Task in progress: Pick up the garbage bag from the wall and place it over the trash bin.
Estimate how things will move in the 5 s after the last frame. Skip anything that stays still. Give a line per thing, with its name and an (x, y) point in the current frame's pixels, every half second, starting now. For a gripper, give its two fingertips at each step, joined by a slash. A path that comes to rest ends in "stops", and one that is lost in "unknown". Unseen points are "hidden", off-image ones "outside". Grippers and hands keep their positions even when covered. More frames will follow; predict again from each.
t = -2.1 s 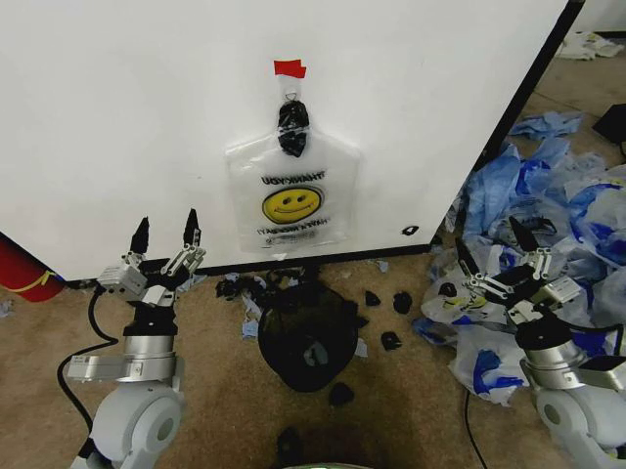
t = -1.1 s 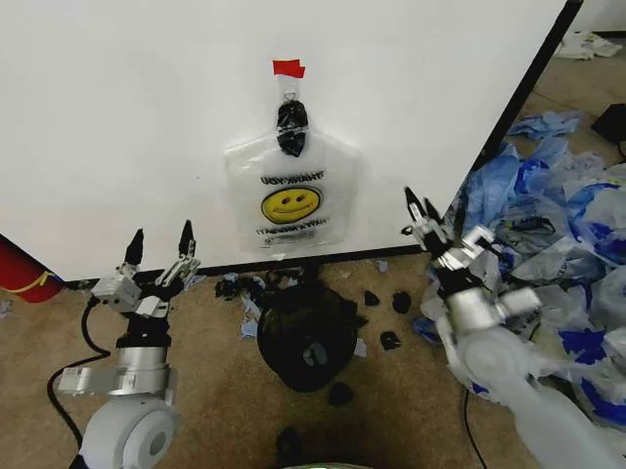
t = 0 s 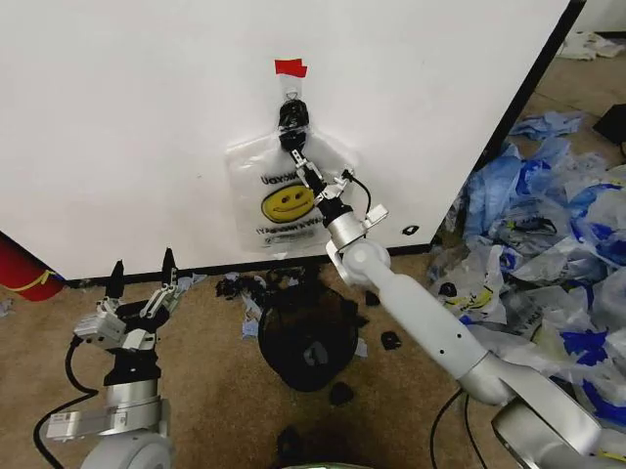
translucent smiley plastic bag with blue handles: (292, 193) (292, 193) (292, 193) (292, 193) (293, 193) (296, 194) (300, 195) (309, 200) (306, 206) (319, 211) (320, 217)
robot's left gripper: (120, 262)/(165, 250) (127, 266)/(172, 255) (134, 272)/(181, 262) (139, 274)/(185, 264) (143, 275)/(189, 266) (148, 277)/(194, 269) (155, 280)/(200, 272) (159, 282)/(205, 275) stops
robot's right gripper: (302, 153)/(292, 138) (295, 146)/(283, 133) (296, 139)/(285, 129) (295, 138)/(291, 134) (297, 139)/(297, 138) (305, 175)/(305, 175) (314, 198)/(314, 198) (317, 217)/(317, 217) (318, 232)/(318, 232) (323, 250)/(323, 250) (325, 260)/(325, 260)

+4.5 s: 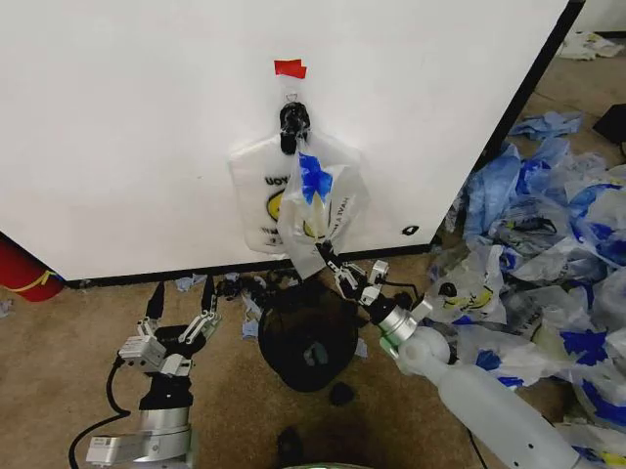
translucent smiley plastic bag with blue handles: (319, 211) (320, 217) (321, 223) (324, 225) (318, 227) (312, 231) (313, 233) (315, 234) (306, 222) (301, 215) (301, 215)
robot's left gripper: (163, 284)/(208, 277) (163, 283)/(208, 276) (166, 283)/(211, 277) (168, 284)/(213, 278) (168, 284)/(213, 278) (169, 284)/(214, 278) (168, 284)/(213, 278) (169, 286)/(215, 280) (176, 279)/(222, 277) (210, 237)/(256, 249) (267, 221)/(308, 238)
robot's right gripper: (323, 250)/(323, 250) (325, 260)/(325, 260) (331, 273)/(331, 273) (333, 281)/(333, 281) (334, 291)/(334, 291) (337, 300)/(337, 300) (341, 318)/(341, 318) (345, 325)/(345, 325) (334, 270)/(334, 270) (326, 273)/(326, 273) (323, 276)/(323, 276)

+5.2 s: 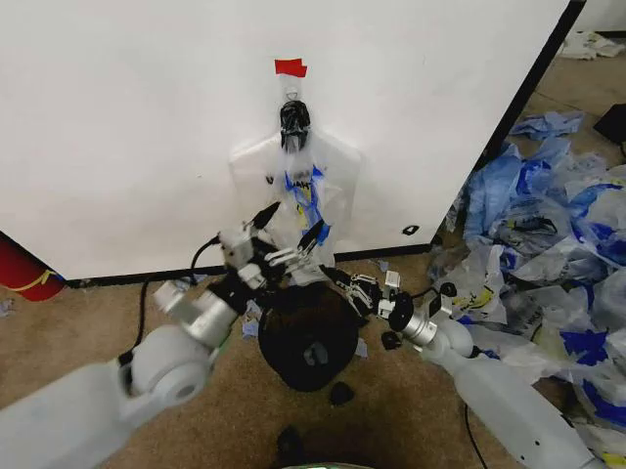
robot's left gripper: (276, 207)/(317, 223) (311, 186)/(349, 192) (314, 195)/(351, 198) (292, 199)/(328, 203) (297, 212)/(333, 219) (299, 219)/(335, 235) (297, 217)/(329, 232) (299, 220)/(329, 238) (300, 223)/(311, 231) (303, 231)/(309, 236) (300, 232)/(300, 232)
robot's right gripper: (328, 270)/(328, 270) (342, 273)/(342, 274) (343, 274)/(343, 274) (345, 276)/(345, 276) (346, 276)/(346, 276) (343, 275)/(343, 275) (341, 276)/(341, 276) (341, 279)/(341, 279) (339, 279)/(338, 280) stops

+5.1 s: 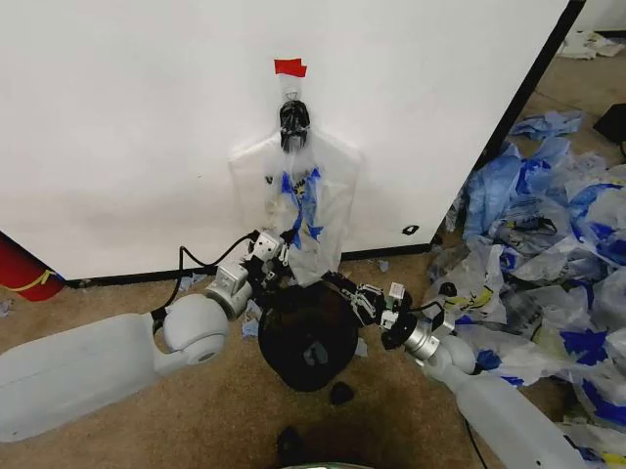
translucent smiley plastic bag with blue handles: (305, 217) (299, 218) (293, 217) (288, 216) (283, 215) (283, 216) (289, 215) stops
robot's left gripper: (297, 230)/(297, 230) (279, 216)/(280, 216) (270, 221)/(270, 221) (267, 216)/(267, 216) (259, 219)/(259, 219) (261, 220)/(261, 220) (263, 222)/(264, 222) stops
robot's right gripper: (336, 277)/(336, 277) (335, 277)/(335, 278) (353, 270)/(348, 278) (369, 215)/(354, 241) (314, 203)/(298, 228) (294, 208)/(279, 232) (303, 198)/(287, 218) (320, 198)/(304, 220) (308, 204)/(296, 228) (294, 213)/(282, 235) (301, 215)/(287, 235)

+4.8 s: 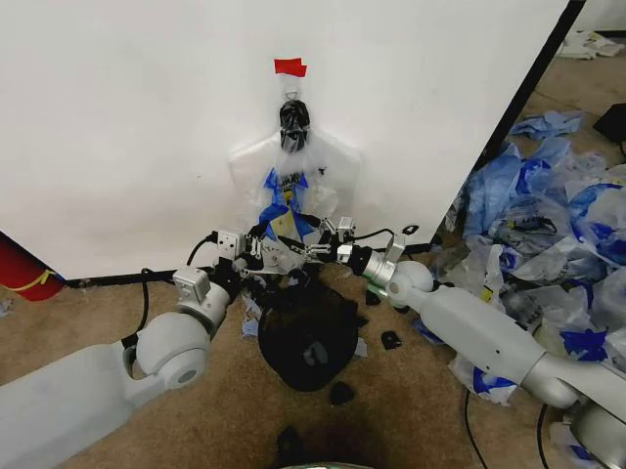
translucent smiley plastic bag with blue handles: (292, 213) (292, 213) (291, 213) (293, 211) (298, 211) (306, 213) (307, 221) (308, 251) (316, 245) (316, 223) (301, 256)
robot's left gripper: (267, 222)/(267, 222) (269, 223)/(269, 223) (270, 229)/(270, 229) (269, 229)/(270, 229) (266, 230)/(266, 230) (263, 240)/(263, 240) (257, 260)/(258, 260) (259, 267)/(259, 267) (264, 231)/(264, 231) (223, 195)/(223, 195) (203, 204)/(204, 204)
robot's right gripper: (297, 215)/(284, 235) (303, 216)/(289, 234) (301, 220)/(295, 225) (301, 223)/(301, 224) (327, 205)/(327, 205) (364, 223)/(364, 223) (358, 245)/(358, 245) (356, 251)/(356, 251) (376, 209)/(376, 210) (385, 188)/(385, 188) (372, 204)/(372, 204)

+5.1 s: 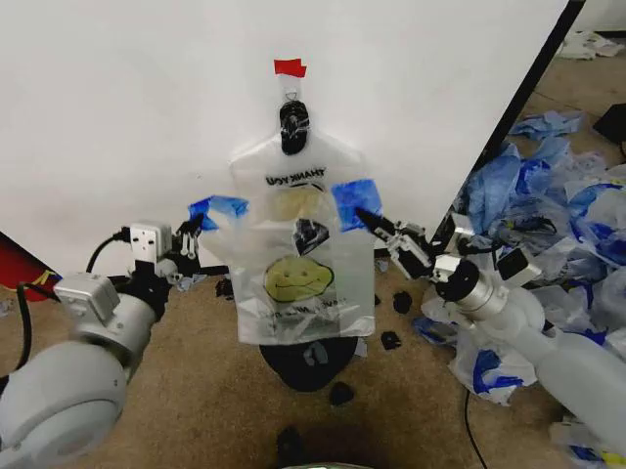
translucent smiley plastic bag with blue handles: (298, 264) (302, 278) (305, 289) (316, 275) (319, 269) (302, 269) (292, 268) (285, 266) (284, 265) (287, 264) (290, 272)
robot's left gripper: (202, 216)/(202, 216) (236, 237)/(236, 237) (239, 243)/(239, 243) (237, 243)/(237, 243) (241, 248)/(241, 248) (228, 237)/(228, 237) (211, 231)/(211, 231) (213, 227)/(213, 227) (213, 231)/(213, 231) (209, 227)/(210, 227) (216, 241)/(216, 241)
robot's right gripper: (365, 212)/(365, 213) (355, 216)/(355, 216) (343, 215)/(343, 215) (337, 189)/(337, 189) (335, 199)/(335, 199) (308, 208)/(308, 208) (295, 218)/(295, 218) (277, 233)/(277, 233) (267, 230)/(267, 230) (255, 227)/(255, 227) (253, 252)/(253, 252)

